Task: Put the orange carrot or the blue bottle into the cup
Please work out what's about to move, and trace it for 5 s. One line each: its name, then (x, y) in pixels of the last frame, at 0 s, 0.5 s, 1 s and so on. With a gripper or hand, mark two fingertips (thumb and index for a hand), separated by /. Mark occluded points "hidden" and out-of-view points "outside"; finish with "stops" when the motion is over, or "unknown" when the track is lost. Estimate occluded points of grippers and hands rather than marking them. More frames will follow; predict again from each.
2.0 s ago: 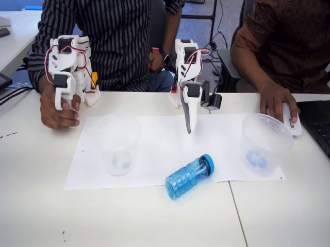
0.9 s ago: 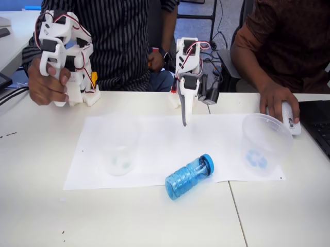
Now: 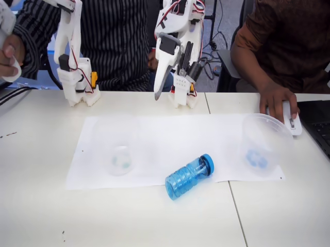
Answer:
robot gripper: (156, 100)/(155, 93) (163, 121)/(175, 126) (167, 143)/(183, 156) (167, 160)/(183, 180) (169, 166)/(181, 191) (169, 165)/(181, 190) (171, 166)/(184, 192) (172, 169)/(186, 197) (172, 176)/(186, 204) (173, 182)/(185, 210) (173, 182)/(182, 206)
hand on the left: (9, 54)/(0, 56) (12, 68)/(2, 65) (12, 92)/(1, 93) (19, 107)/(3, 115) (25, 115)/(5, 131) (27, 118)/(8, 135) (29, 120)/(10, 138) (30, 125)/(11, 144) (29, 132)/(11, 153) (29, 139)/(12, 161) (28, 140)/(15, 156)

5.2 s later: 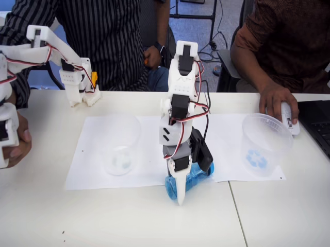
blue plastic bottle: (189, 177) (190, 179) (190, 179) (191, 173) (197, 163) (208, 146) (214, 126) (236, 114) (262, 104) (273, 97) (274, 97)
robot gripper: (173, 182)/(180, 205) (173, 182)/(180, 204) (173, 182)/(180, 203) (173, 170)/(181, 192) (178, 155)/(189, 179) (188, 138)/(202, 159) (191, 116)/(208, 134) (212, 107)/(234, 122) (238, 101)/(265, 113) (251, 97)/(278, 107) (252, 97)/(279, 107)
hand on the left: (28, 140)/(16, 153) (28, 139)/(16, 152) (23, 121)/(9, 129) (26, 102)/(13, 105) (30, 82)/(19, 81) (34, 59)/(23, 52) (37, 41)/(27, 24) (59, 37)/(53, 20) (86, 37)/(84, 21) (100, 37)/(100, 24) (105, 44)/(106, 34)

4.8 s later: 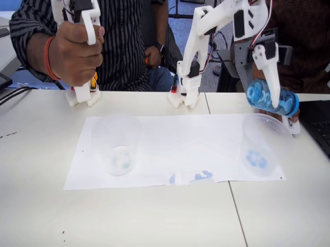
blue plastic bottle: (272, 98) (277, 95) (278, 100) (271, 109) (270, 110) (265, 130) (260, 138) (264, 141) stops
robot gripper: (250, 98)/(275, 108) (256, 97)/(284, 105) (258, 102)/(284, 112) (250, 110)/(273, 123) (249, 112)/(271, 125) (251, 115)/(275, 124) (252, 116)/(277, 124) (254, 107)/(274, 111) (237, 97)/(250, 98) (208, 95)/(215, 93) (190, 109)/(193, 106)
hand on the left: (102, 42)/(102, 31) (110, 46)/(112, 38) (114, 56)/(117, 49) (112, 64)/(115, 59) (113, 64)/(116, 59) (114, 62)/(118, 58) (113, 62)/(118, 58) (105, 37)/(105, 28) (91, 33)/(85, 19) (75, 50)/(63, 35) (70, 77)/(55, 64)

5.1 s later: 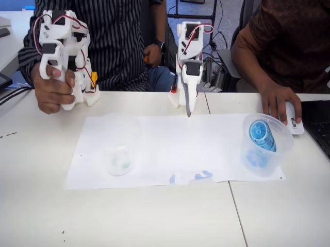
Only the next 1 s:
robot gripper: (189, 117)/(192, 114) (187, 134)/(190, 132) (188, 134)/(191, 132)
hand on the left: (72, 85)/(58, 74) (82, 99)/(64, 96) (87, 101)/(65, 104)
middle hand: (145, 50)/(145, 59) (131, 37)/(133, 45) outside

